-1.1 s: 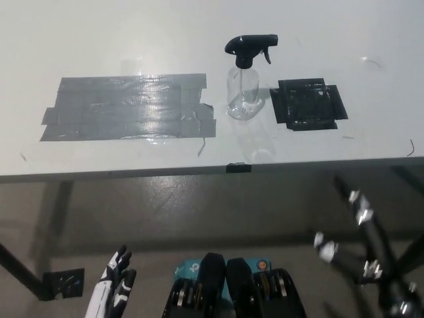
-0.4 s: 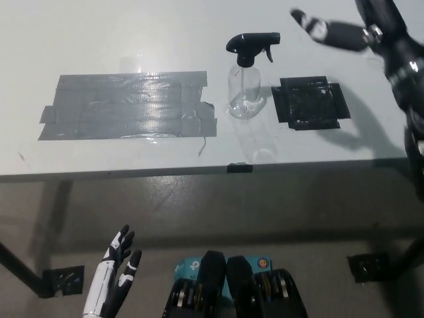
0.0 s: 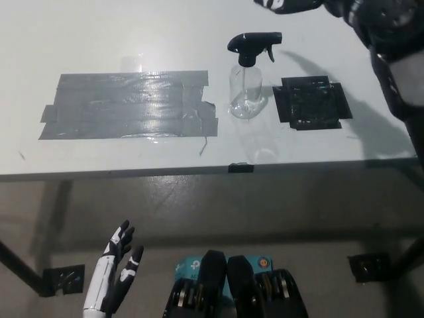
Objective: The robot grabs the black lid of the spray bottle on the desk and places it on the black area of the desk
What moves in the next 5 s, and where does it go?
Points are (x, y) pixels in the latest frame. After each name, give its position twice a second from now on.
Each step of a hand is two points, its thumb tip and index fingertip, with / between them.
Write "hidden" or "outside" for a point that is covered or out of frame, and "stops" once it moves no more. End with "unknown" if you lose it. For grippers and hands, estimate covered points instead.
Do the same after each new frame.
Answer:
black spray bottle lid: (253, 49) (253, 49) (253, 49) (253, 49) (253, 49) (254, 48) (260, 29) (265, 12) hidden hidden (322, 84)
left robot hand: (140, 247)/(127, 221) (145, 233)/(129, 206) (149, 227)/(130, 199) (150, 226)/(131, 196) (151, 223)/(132, 191) (152, 221)/(134, 189) (152, 217)/(136, 185) (150, 214)/(138, 182) (149, 214)/(137, 181) (147, 216)/(135, 183) (145, 216)/(134, 182)
right robot hand: (255, 0)/(275, 0) (241, 50)/(242, 0) (242, 54)/(238, 0) (246, 64)/(240, 9) (250, 74)/(242, 25) (255, 68)/(243, 34) (263, 52)/(258, 25) (265, 36)/(263, 11) outside (330, 27)/(330, 15) (307, 90)/(315, 65)

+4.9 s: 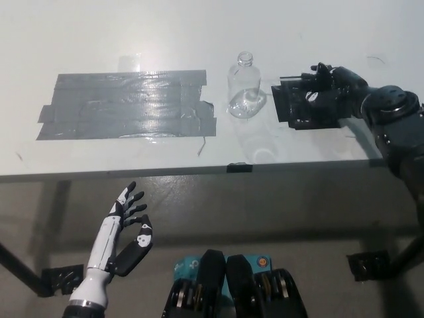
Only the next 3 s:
black spray bottle lid: (320, 82) (332, 92) (346, 89) stops
left robot hand: (145, 216)/(134, 183) (146, 214)/(134, 181) (143, 199)/(131, 166) (153, 186)/(134, 157) (154, 194)/(134, 166) (152, 248)/(134, 218) (154, 260)/(137, 229)
right robot hand: (307, 97)/(314, 75) (309, 63)/(318, 28) outside (314, 45)/(333, 0) (299, 161)/(313, 108) (288, 259)/(303, 204) (293, 264)/(306, 214)

